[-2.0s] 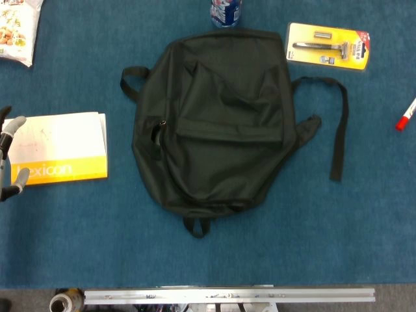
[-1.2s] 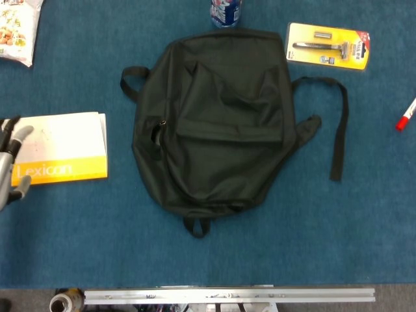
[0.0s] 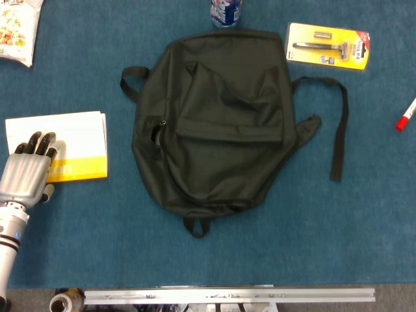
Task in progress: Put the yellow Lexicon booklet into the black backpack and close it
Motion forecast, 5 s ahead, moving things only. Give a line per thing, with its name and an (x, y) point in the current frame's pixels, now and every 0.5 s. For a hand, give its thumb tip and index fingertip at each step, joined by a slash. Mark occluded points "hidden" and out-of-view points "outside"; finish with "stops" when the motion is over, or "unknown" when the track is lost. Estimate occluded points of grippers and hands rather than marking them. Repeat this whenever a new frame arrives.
yellow and white Lexicon booklet: (58, 148) (58, 146) (58, 146) (58, 132) (56, 122) (55, 121) (56, 122) (58, 114) (59, 110) (68, 113) (75, 109)
left robot hand: (52, 185)/(63, 143) (50, 181)/(60, 139) (50, 180)/(60, 138) (51, 163)/(56, 136) (46, 149)/(48, 137) (42, 146)/(45, 142) (42, 146)/(45, 144) (44, 136)/(47, 133) (45, 128)/(49, 124) (48, 127)/(53, 122) (51, 126)/(56, 122)

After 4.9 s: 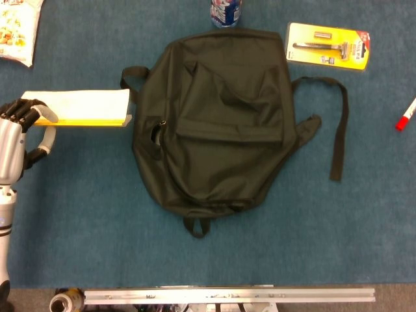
yellow and white Lexicon booklet: (73, 109) (79, 112) (80, 118) (73, 125) (66, 127) (62, 126) (69, 127) (84, 132) (115, 141) (146, 149) (176, 164)
left robot hand: (51, 125)/(57, 121) (49, 129)/(53, 125) (49, 136)/(54, 132) (43, 143)/(48, 138) (36, 146)/(41, 142) (31, 146)/(36, 142) (37, 148)/(41, 143) (50, 152)/(55, 147) (79, 158)/(85, 153) (112, 163)/(118, 159) (139, 177)/(145, 174)
right robot hand: outside outside (393, 163)/(386, 118) (298, 194)/(272, 149) (254, 212)/(224, 175) (238, 199)/(213, 164) (244, 155)/(228, 134) (250, 119)/(239, 102) (243, 101)/(234, 83) (237, 91)/(228, 73) (233, 86)/(225, 68)

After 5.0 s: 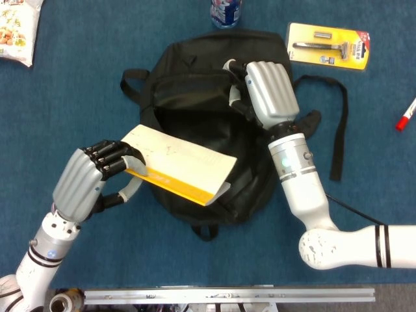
yellow and white Lexicon booklet: (176, 164) (198, 171) (217, 168) (209, 152) (200, 143) (174, 117) (174, 125) (183, 136) (183, 127) (181, 129) (182, 131)
black backpack: (218, 124) (216, 123) (215, 123) (205, 123) (187, 120) (183, 120) (181, 122) (183, 123) stops
left robot hand: (139, 177)/(145, 174) (159, 181)/(165, 177) (179, 175)/(185, 170) (180, 161)/(185, 156) (171, 153)/(176, 149) (151, 137)/(155, 131) (152, 147)/(157, 142) (167, 155)/(175, 151) (174, 151)/(181, 145) (168, 162)/(179, 122) (153, 167)/(161, 117)
right robot hand: (233, 86)/(225, 68) (219, 87)/(209, 71) (217, 84)/(207, 69) (198, 90)/(185, 73) (193, 84)/(181, 67) (195, 83)/(183, 66) (194, 82)/(182, 65) (193, 82)/(181, 65) (193, 83)/(181, 67) (197, 84)/(185, 67) (202, 83)/(190, 67)

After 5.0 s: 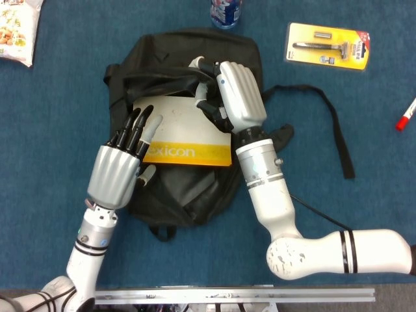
left robot hand: (153, 167)/(161, 117) (148, 167)/(156, 115) (148, 165)/(157, 112) (154, 162)/(163, 107) (156, 162)/(164, 105) (140, 169)/(146, 111) (109, 170)/(109, 110) (81, 166)/(74, 103) (70, 164)/(61, 99) (64, 161)/(53, 96) (59, 160)/(46, 94)
right robot hand: (202, 83)/(190, 67) (201, 86)/(190, 69) (201, 87)/(189, 71) (201, 88)/(189, 72) (203, 89)/(191, 72) (206, 90)/(194, 75) (203, 103)/(191, 84) (188, 135)/(177, 111) (190, 165)/(175, 124) (189, 195)/(164, 144) (213, 193)/(182, 129)

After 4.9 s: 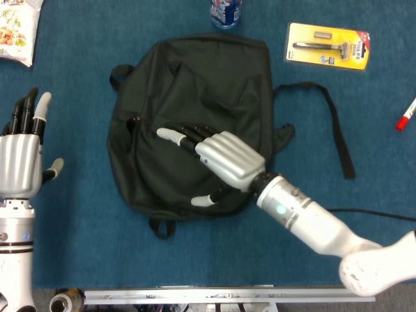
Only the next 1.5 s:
left robot hand: (61, 160)/(48, 94) (48, 162)/(38, 96) (34, 165)/(25, 101) (18, 172)/(8, 111)
right robot hand: (192, 201)/(158, 132) (297, 157)/(276, 117) (380, 122)/(371, 105) outside

